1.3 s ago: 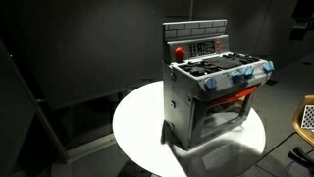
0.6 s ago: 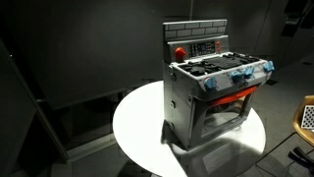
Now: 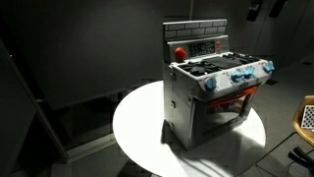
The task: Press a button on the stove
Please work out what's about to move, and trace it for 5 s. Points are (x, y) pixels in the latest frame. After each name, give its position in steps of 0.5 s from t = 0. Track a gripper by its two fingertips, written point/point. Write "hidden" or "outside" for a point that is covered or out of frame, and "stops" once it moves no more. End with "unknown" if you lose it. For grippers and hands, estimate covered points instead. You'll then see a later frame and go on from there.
black robot gripper: (250, 21)/(272, 17) (234, 24)/(256, 22) (228, 31)/(249, 29) (224, 36)/(245, 34) (221, 40)/(242, 38) (220, 43)/(240, 41) (220, 44)/(240, 42) (222, 42)/(242, 41) (231, 37)/(253, 35) (247, 26)/(268, 24) (256, 18)/(276, 16)

